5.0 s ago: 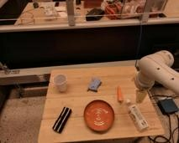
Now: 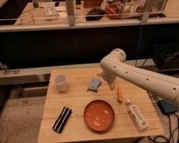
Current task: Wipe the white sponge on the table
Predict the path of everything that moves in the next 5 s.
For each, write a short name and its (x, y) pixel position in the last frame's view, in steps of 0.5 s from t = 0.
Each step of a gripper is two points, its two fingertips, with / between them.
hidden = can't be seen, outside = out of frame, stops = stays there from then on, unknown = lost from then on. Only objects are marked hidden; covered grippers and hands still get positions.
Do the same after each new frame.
robot's right gripper: (111, 91)/(97, 78) (109, 91)/(95, 79) (107, 92)/(93, 80) (105, 92)/(92, 81) (103, 93)/(90, 82) (102, 94)/(89, 84) (102, 94)/(89, 84) (102, 95)/(89, 85) (102, 95)/(88, 86) (102, 95)/(89, 87) (102, 96)/(89, 88)

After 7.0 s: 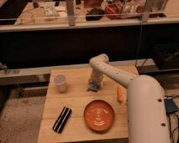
blue-white sponge: (95, 85) (94, 85) (93, 85) (91, 86) (89, 89) (89, 91) (92, 95) (99, 93) (102, 88) (98, 84) (89, 84)
robot's right gripper: (99, 90)/(88, 85) (99, 89)/(89, 85) (98, 88)/(90, 85) (96, 89)/(87, 86) (91, 90)/(83, 88) (92, 94)/(83, 92) (97, 96)/(88, 94) (104, 96)/(95, 93) (106, 91)/(98, 87) (102, 87)/(94, 84) (93, 86)/(85, 84)

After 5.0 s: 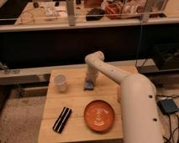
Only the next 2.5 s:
blue-white sponge: (89, 84) (88, 90) (91, 95) (99, 97) (105, 95) (103, 87)
robot's right gripper: (93, 86)/(85, 84) (91, 91)/(82, 90) (93, 97)/(85, 96) (103, 99)/(95, 96) (108, 97)/(100, 94) (108, 88)/(100, 86)

